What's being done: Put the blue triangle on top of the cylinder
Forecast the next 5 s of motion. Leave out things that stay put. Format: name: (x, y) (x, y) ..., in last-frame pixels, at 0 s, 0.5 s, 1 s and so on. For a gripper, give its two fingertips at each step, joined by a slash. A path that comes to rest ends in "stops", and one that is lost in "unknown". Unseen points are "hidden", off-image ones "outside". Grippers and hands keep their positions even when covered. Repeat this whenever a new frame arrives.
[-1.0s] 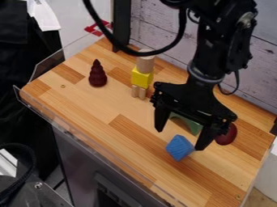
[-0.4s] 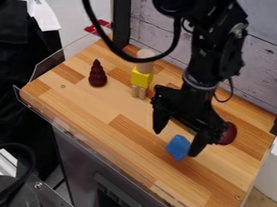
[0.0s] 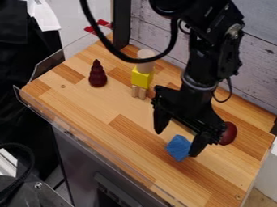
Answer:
blue triangular block: (180, 148) (179, 148) (176, 138) (169, 112) (161, 87) (155, 64) (155, 54) (148, 46) (146, 49) (146, 54) (144, 52)
black robot gripper: (158, 133)/(192, 156) (160, 139)/(193, 160) (158, 133)/(190, 152) (152, 110)/(183, 125) (146, 87)/(176, 99) (141, 66)/(169, 75) (142, 56)/(167, 64) (135, 49)/(159, 55) (133, 52)/(157, 58) (134, 57)/(158, 62) (132, 55)/(155, 60)

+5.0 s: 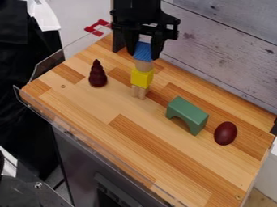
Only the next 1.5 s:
black robot gripper: (132, 55)/(155, 60) (126, 53)/(155, 58) (129, 47)/(166, 56) (145, 54)/(187, 70)

